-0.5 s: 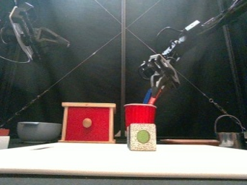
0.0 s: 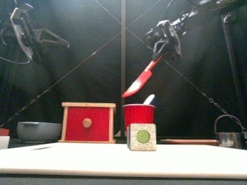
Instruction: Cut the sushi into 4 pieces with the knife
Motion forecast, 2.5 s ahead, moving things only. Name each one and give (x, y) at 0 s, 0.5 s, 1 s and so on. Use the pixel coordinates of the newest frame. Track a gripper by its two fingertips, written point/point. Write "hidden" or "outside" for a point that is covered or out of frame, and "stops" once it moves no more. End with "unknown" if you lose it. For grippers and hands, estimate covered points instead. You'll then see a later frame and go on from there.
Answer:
red plastic knife: (142, 78) (147, 48) (134, 48) (126, 54) (124, 51) (124, 51)
robot's left gripper: (65, 43)/(65, 42) (66, 37)/(65, 30) (74, 40)/(71, 26) (86, 52)/(84, 39) (94, 57)/(92, 46) (100, 59)/(99, 49)
robot's right gripper: (154, 55)/(154, 55) (167, 28)/(167, 29) (161, 29)/(160, 30) (153, 34)/(153, 35) (153, 31)/(153, 32) (153, 31)/(153, 32)

